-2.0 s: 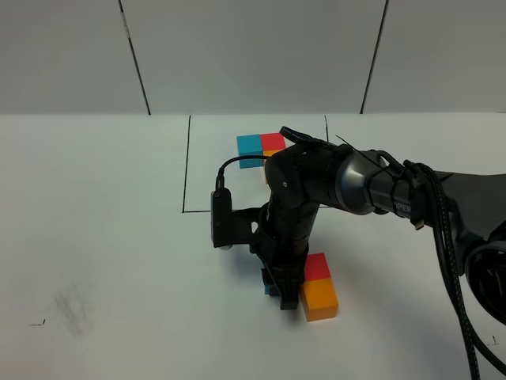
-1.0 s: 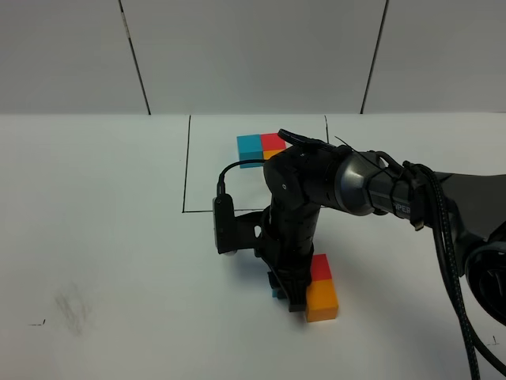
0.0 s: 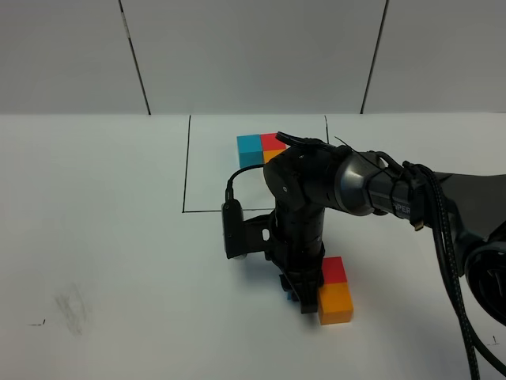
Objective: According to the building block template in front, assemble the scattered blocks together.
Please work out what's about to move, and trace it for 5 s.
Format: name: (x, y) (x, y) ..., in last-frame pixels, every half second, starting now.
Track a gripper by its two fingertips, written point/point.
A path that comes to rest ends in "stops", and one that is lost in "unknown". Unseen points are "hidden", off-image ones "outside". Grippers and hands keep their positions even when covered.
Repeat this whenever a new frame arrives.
blue cube: (300, 279) (300, 279) (296, 280) (290, 280) (294, 282) (306, 285) stops
orange cube: (334, 303) (334, 303) (334, 302) (333, 301) (336, 302) (343, 307) stops
black robot gripper: (301, 298)/(297, 270) (301, 298)/(297, 270) (298, 298)/(294, 270) (292, 299)/(289, 271) (296, 301)/(292, 272) (309, 304)/(303, 276) (311, 305)/(305, 273) (311, 306)/(306, 269) (313, 268)/(310, 236) (316, 207)/(317, 183) (417, 176)/(420, 163)

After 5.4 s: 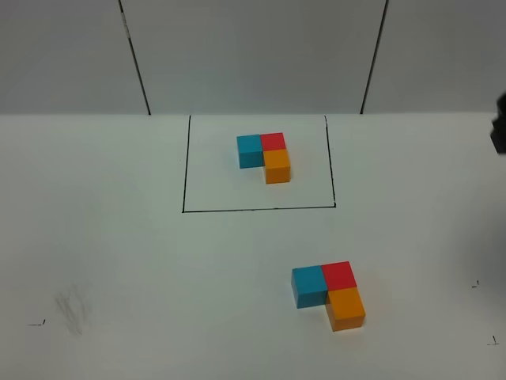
black robot gripper: (500, 150)/(504, 146) (467, 237)/(501, 230) (434, 324)/(496, 314) (398, 309)/(477, 291) (360, 297)/(442, 279) (335, 299)/(415, 280) (329, 310)/(405, 291) (322, 308)/(398, 290) (321, 315)/(393, 296) (322, 316)/(390, 298) (324, 317)/(387, 299)

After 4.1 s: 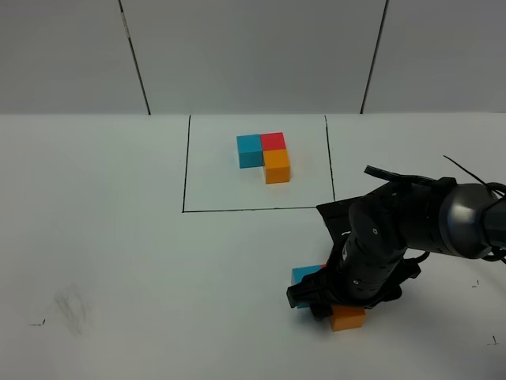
blue cube: (309, 287) (309, 287) (309, 287) (305, 287) (299, 287) (290, 279) (289, 275) (282, 267) (258, 260) (241, 252) (254, 239)
red cube: (338, 283) (338, 283) (338, 283) (334, 283) (328, 281) (319, 275) (317, 271) (310, 262) (285, 254) (267, 246) (281, 236)
orange cube: (345, 309) (345, 309) (345, 309) (342, 309) (337, 307) (326, 300) (323, 296) (317, 287) (293, 278) (276, 268) (286, 258)
black robot gripper: (321, 316)/(392, 297) (323, 317)/(389, 298) (325, 317)/(387, 299) (326, 317)/(381, 300) (324, 314)/(374, 300) (315, 307)/(362, 296) (313, 302)/(355, 294) (304, 291)/(345, 283) (279, 283)/(317, 273) (260, 274)/(296, 264) (271, 262)/(305, 256)

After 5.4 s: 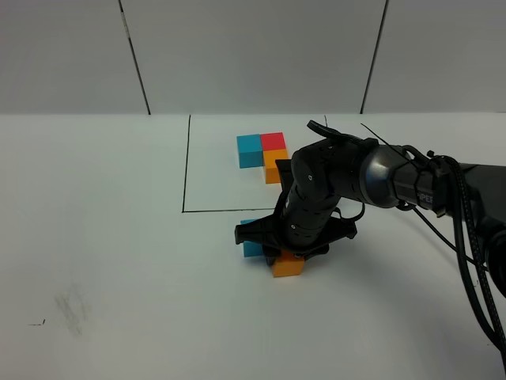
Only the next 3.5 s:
black robot gripper: (271, 261)/(306, 256) (264, 258)/(315, 252) (258, 255)/(323, 249) (260, 237)/(332, 232) (354, 196)/(406, 172) outside outside outside

